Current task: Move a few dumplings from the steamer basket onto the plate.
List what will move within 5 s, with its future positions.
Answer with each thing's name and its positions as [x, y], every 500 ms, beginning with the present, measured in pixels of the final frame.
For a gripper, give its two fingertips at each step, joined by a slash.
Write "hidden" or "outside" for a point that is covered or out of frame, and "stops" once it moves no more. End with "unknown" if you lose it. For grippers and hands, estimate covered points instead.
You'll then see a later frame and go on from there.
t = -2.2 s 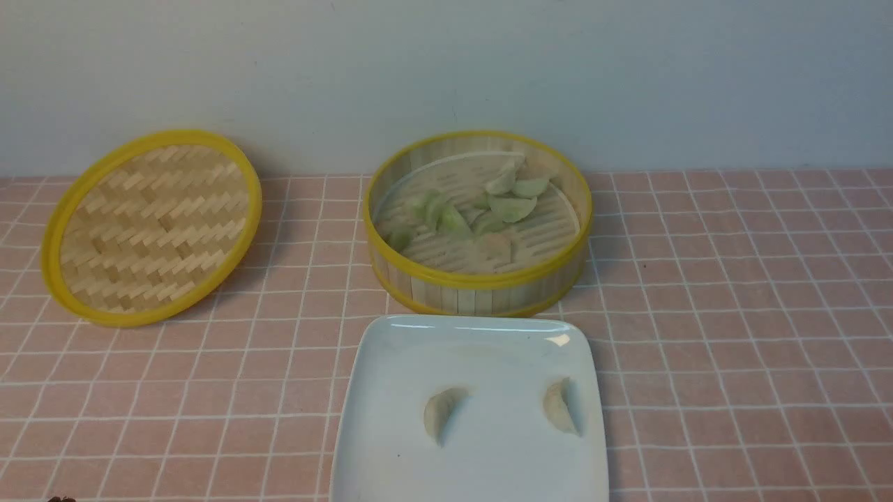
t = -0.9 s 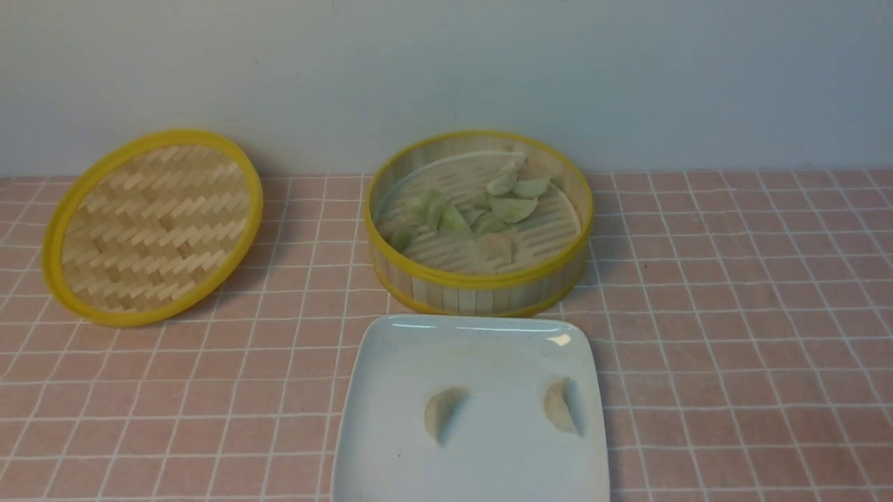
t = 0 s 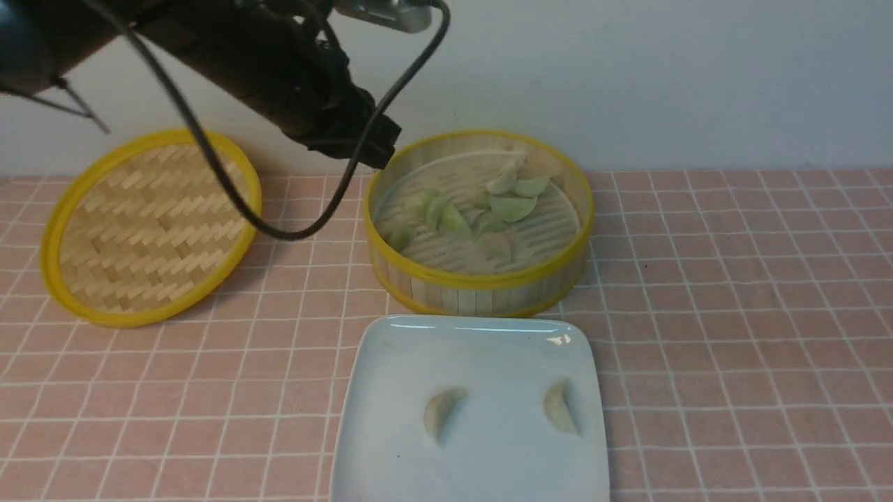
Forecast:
green dumpling: [435, 211] [435, 211] [434, 213] [431, 216] hidden [387, 266] [379, 381] [376, 388] stops
pink dumpling: [495, 247] [495, 247] [498, 247] [502, 248] [502, 248] [502, 248] [502, 248] [502, 248] [502, 248] [516, 234] [527, 258]
robot's left gripper: [387, 160]/[387, 160] [400, 166]/[417, 178] [416, 188]/[431, 203] [419, 207]/[433, 218] [401, 21]/[424, 28] [399, 325]/[420, 338] [392, 383]/[425, 403] [352, 283]/[352, 283] [145, 253]/[145, 253] [86, 264]/[86, 264] [73, 257]/[73, 257]
robot's right gripper: outside outside outside outside outside outside [747, 274]/[747, 274] [553, 208]/[569, 201] [491, 242]/[519, 224] [500, 215]/[514, 208] [511, 303]/[528, 296]

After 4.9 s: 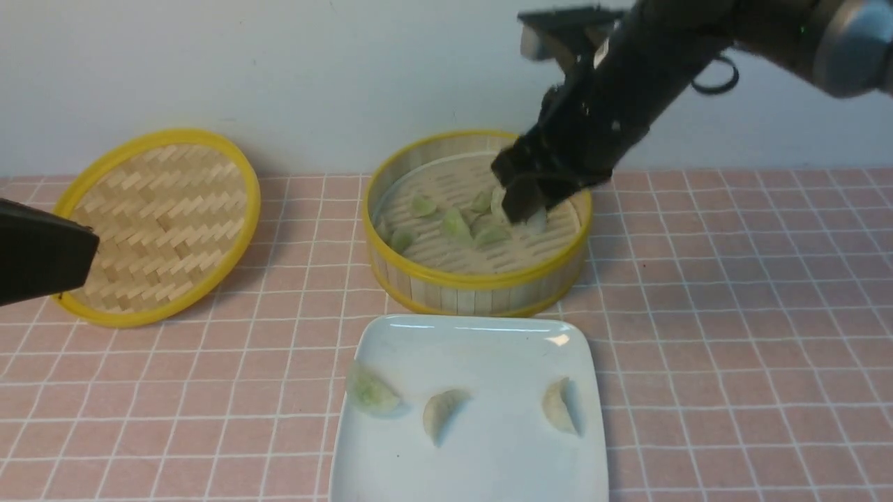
pink dumpling: [530, 219] [516, 414] [516, 427] stops
green dumpling: hidden hidden [524, 219] [526, 217] [526, 194] [512, 213] [510, 347] [526, 354] stops
robot's left gripper: [73, 257]/[73, 257] [63, 251]/[63, 251] [63, 251]/[63, 251] [63, 251]/[63, 251] [63, 251]/[63, 251] [62, 250]/[62, 250] [62, 250]/[62, 250] [62, 250]/[62, 250] [101, 196]/[101, 196] [112, 158]/[112, 158] outside
robot's right gripper: [513, 222]/[529, 217] [483, 388]/[516, 369] [509, 190]/[552, 168] [509, 223]/[542, 206] [522, 212]/[538, 204] [510, 155]/[531, 149] [491, 360]/[514, 350] [560, 270]/[581, 259] outside outside outside

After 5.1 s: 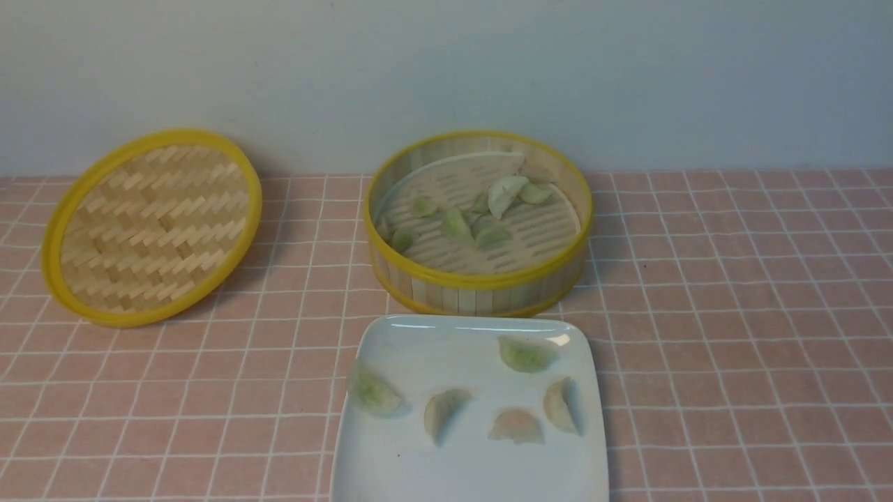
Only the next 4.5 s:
robot's left gripper: outside [37, 427]/[37, 427] [34, 466]/[34, 466] outside stops

